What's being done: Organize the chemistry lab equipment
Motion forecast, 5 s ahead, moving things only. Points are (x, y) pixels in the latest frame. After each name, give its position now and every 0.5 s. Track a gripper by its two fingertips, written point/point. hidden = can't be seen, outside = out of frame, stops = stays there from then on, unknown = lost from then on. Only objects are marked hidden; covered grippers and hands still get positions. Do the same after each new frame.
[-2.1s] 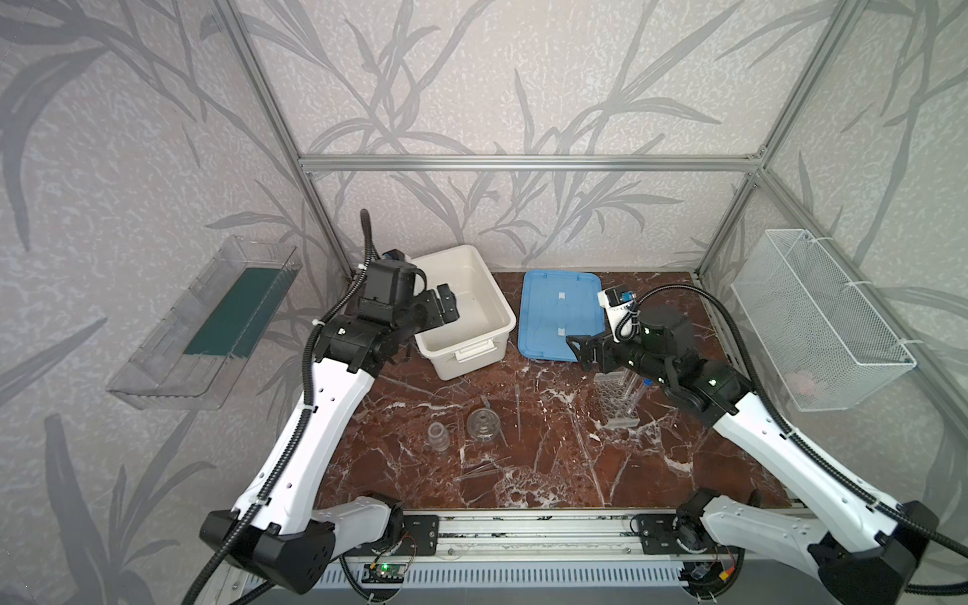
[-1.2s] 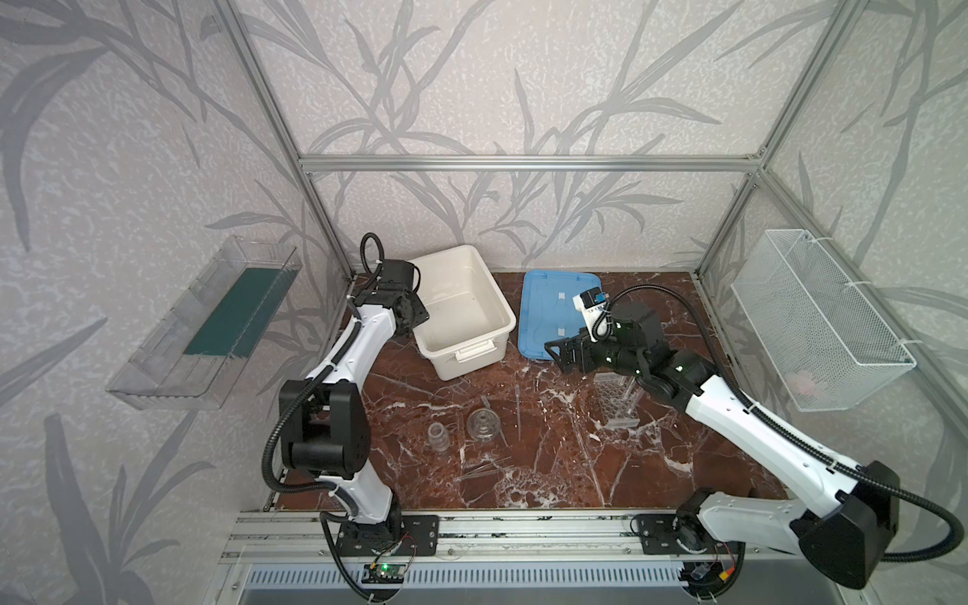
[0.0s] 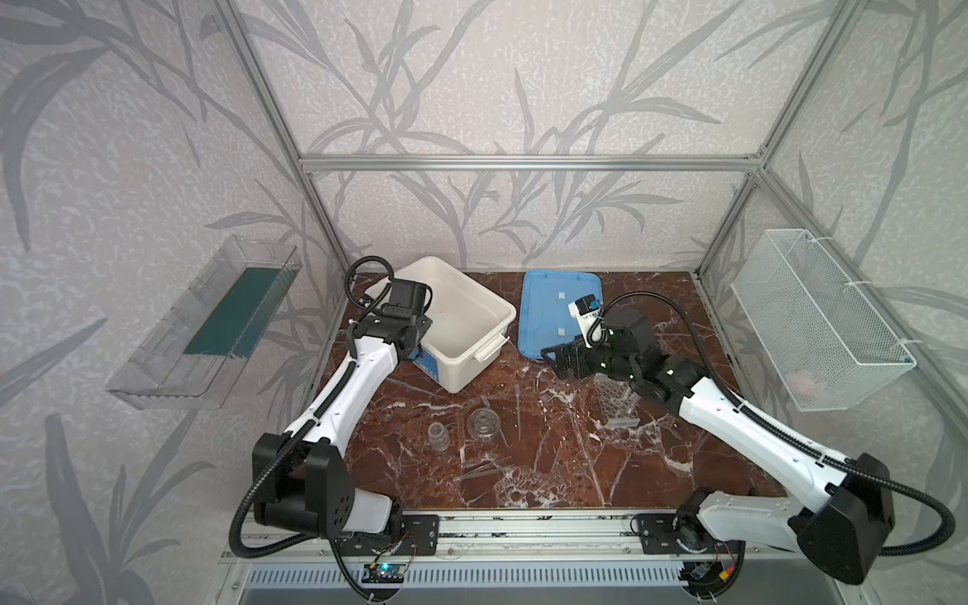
robot's left gripper: (407, 332)/(410, 328) (408, 345)/(410, 340) (424, 349)/(426, 343) (434, 358)/(449, 328) (459, 362)/(485, 337) (485, 369)/(513, 348) (500, 350)/(527, 331) (490, 356)/(522, 343) (457, 394)/(494, 391) (412, 427)/(452, 419) (423, 429)/(449, 424)
robot's right gripper: (542, 353)/(573, 341) (534, 359)/(565, 346) (532, 362)/(563, 348) (532, 362)/(563, 349) (532, 362)/(563, 349) (533, 361)/(564, 348) (542, 361)/(574, 348) (549, 365)/(583, 352) (547, 381)/(579, 365) (526, 409)/(556, 388) (518, 405)/(548, 385)

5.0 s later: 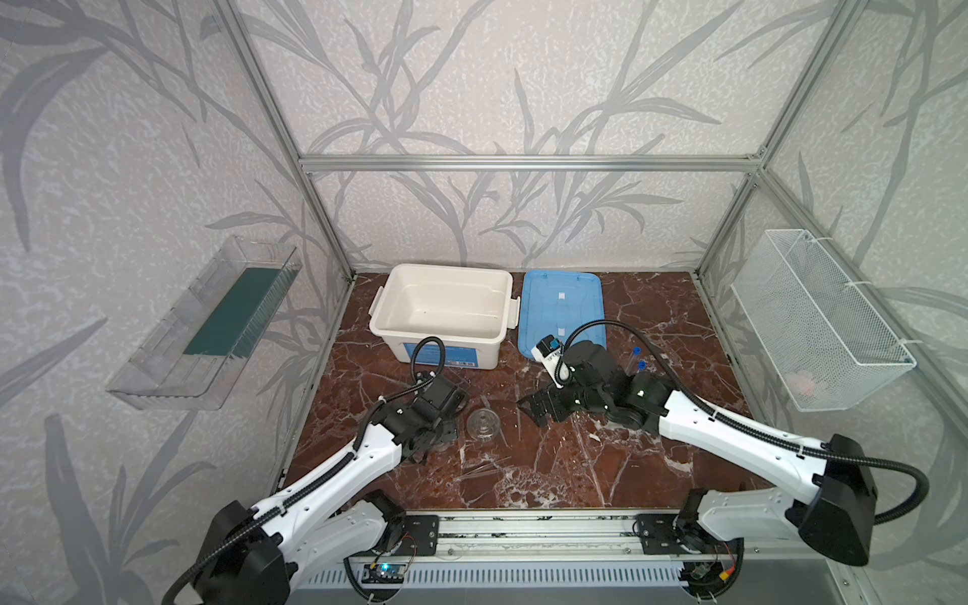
robot's left gripper: (423, 429)/(449, 424) (427, 434)/(446, 430) (426, 436)/(446, 432) (420, 442)/(450, 437) (426, 448)/(453, 445) (429, 450)/(449, 447) (428, 412)/(448, 410) (413, 310)/(433, 306) (415, 298)/(432, 296) (410, 325)/(427, 322) (411, 333)/(428, 330)
robot's right gripper: (518, 405)/(548, 385) (517, 406)/(548, 385) (517, 406)/(547, 386) (516, 407)/(547, 387) (516, 406)/(546, 386) (515, 406)/(545, 386) (511, 399)/(542, 379) (475, 353)/(508, 338) (456, 335)/(489, 322) (455, 336)/(488, 324) (458, 344)/(491, 333)

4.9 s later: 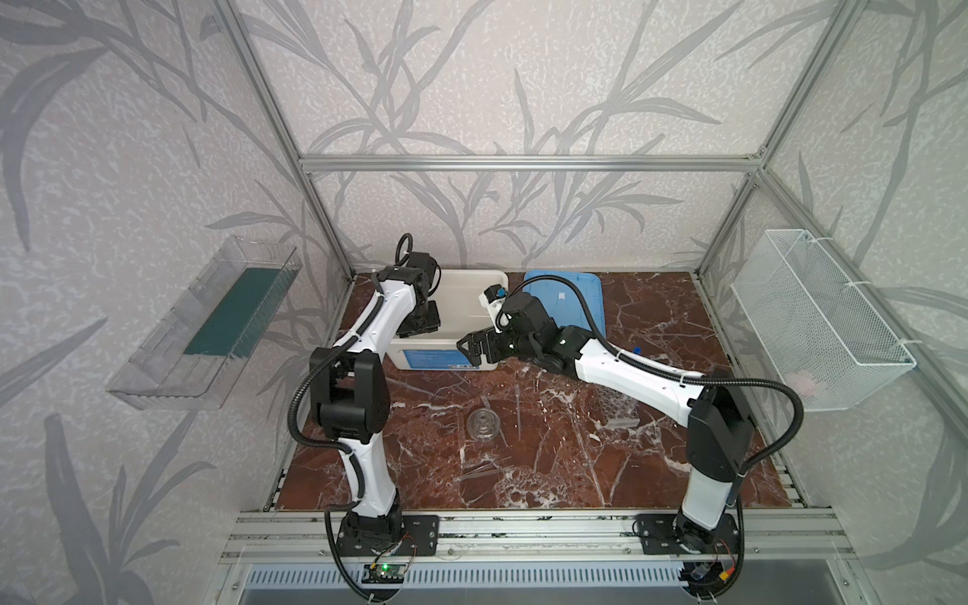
robot's left gripper: (411, 334)/(428, 331) (411, 311)/(427, 308) (411, 312)/(427, 309) (411, 316)/(427, 311) (411, 320)/(427, 315) (413, 330)/(428, 326) (414, 329)/(429, 325) (410, 331)/(432, 325) (402, 321)/(435, 311) (398, 285)/(435, 274) (437, 287)/(479, 284)
robot's right gripper: (458, 344)/(491, 333) (459, 340)/(491, 329) (461, 345)/(494, 333) (461, 345)/(494, 333) (462, 347)/(494, 336) (462, 347)/(494, 336) (461, 347)/(493, 336) (462, 346)/(493, 336) (462, 346)/(493, 336) (471, 343)/(503, 331) (523, 364)/(555, 345)

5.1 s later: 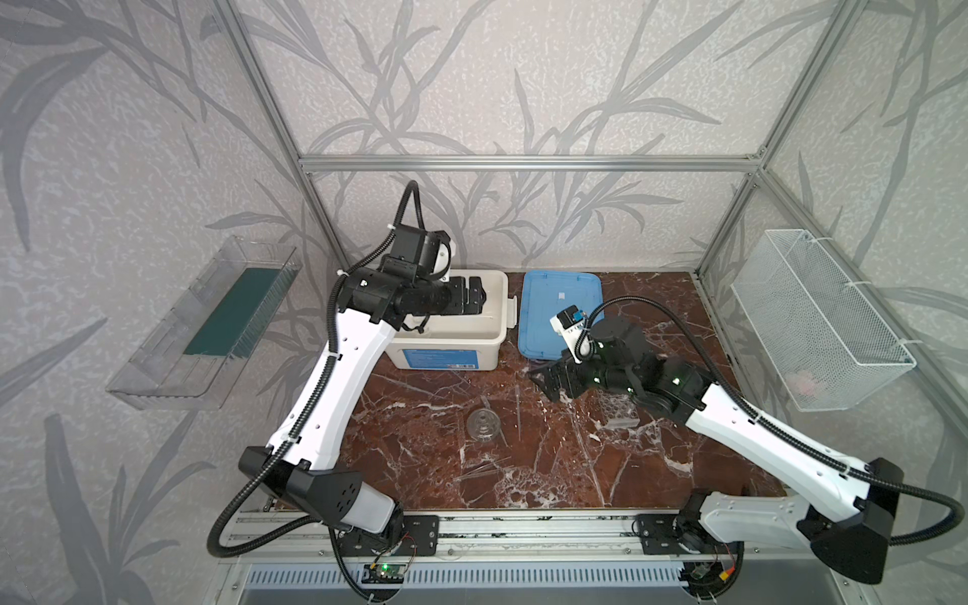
robot's left gripper: (444, 299)/(485, 298) (459, 389)/(499, 397) (465, 414)/(504, 423) (467, 419)/(503, 427) (465, 423)/(499, 430) (466, 423)/(496, 429) (458, 396)/(490, 401) (413, 324)/(448, 321) (403, 316)/(434, 311) (407, 329)/(436, 324) (410, 336)/(437, 332)
robot's right gripper: (530, 374)/(562, 355) (552, 413)/(583, 396) (550, 418)/(582, 404) (549, 419)/(580, 405) (547, 420)/(579, 407) (547, 420)/(579, 406) (546, 415)/(577, 400) (501, 353)/(533, 339) (467, 324)/(500, 312) (455, 325)/(487, 312) (454, 326)/(485, 311)

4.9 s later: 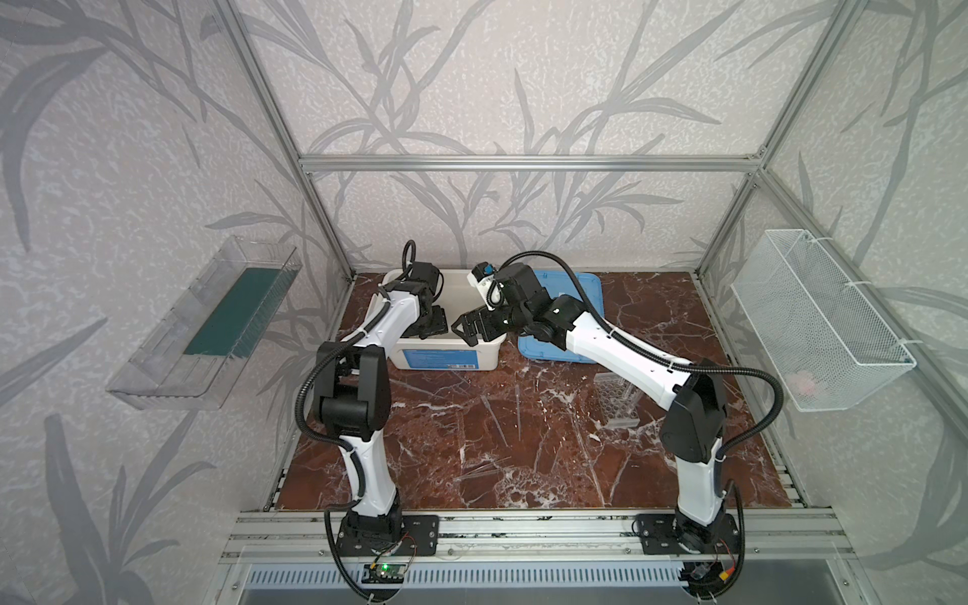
robot's left gripper: (410, 334)/(437, 329) (410, 339)/(437, 334) (412, 347)/(438, 343) (412, 346)/(439, 341) (407, 342)/(441, 335) (403, 320)/(440, 311) (414, 312)/(455, 306) (459, 373)/(497, 385) (471, 438)/(507, 451) (477, 459)/(513, 474) (472, 466)/(498, 476)
robot's right gripper: (453, 327)/(485, 312) (457, 327)/(487, 313) (456, 329)/(487, 315) (456, 330)/(487, 317) (456, 330)/(487, 317) (462, 322)/(493, 308) (504, 345)/(536, 327) (549, 393)/(578, 375) (557, 410)/(586, 393) stops

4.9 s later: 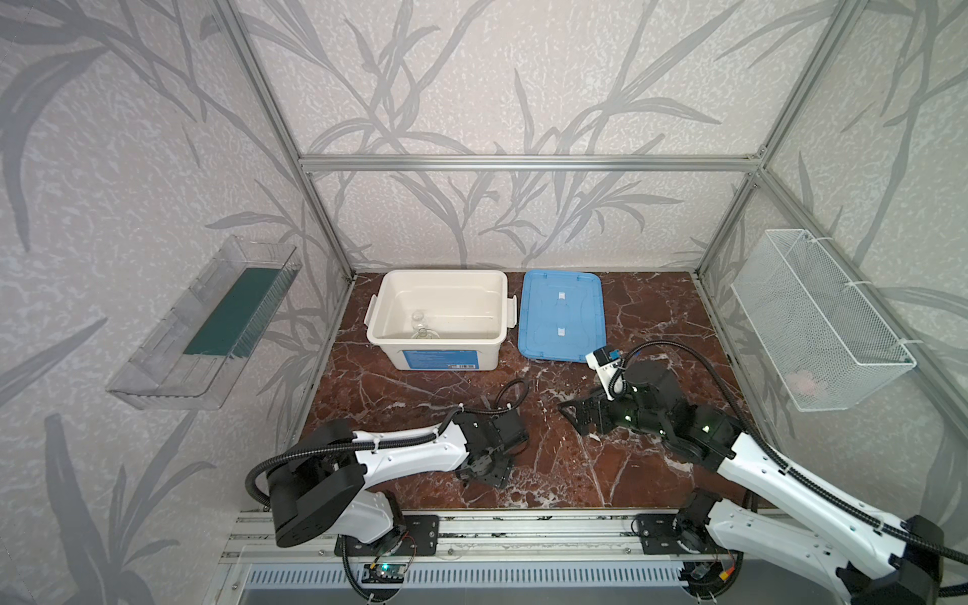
metal tweezers: hidden hidden hidden (479, 458) (458, 361) (446, 325) (446, 325) (448, 331) hidden hidden hidden
robot's left gripper: (473, 465)/(501, 477) (479, 466)/(490, 469) (485, 462)/(486, 462) (481, 432)/(482, 432) (460, 335)/(461, 335) (444, 308)/(445, 308) (446, 314)/(447, 314) (449, 326)/(450, 326) (452, 335)/(453, 334) (454, 341)/(454, 341) (443, 342)/(456, 340)
robot's right gripper: (559, 407)/(589, 393) (557, 407)/(587, 394) (555, 405)/(586, 393) (550, 405)/(579, 393) (507, 360)/(537, 346) (471, 322)/(501, 314) (458, 318)/(489, 312) (461, 324)/(492, 318) (460, 326)/(488, 321) stops

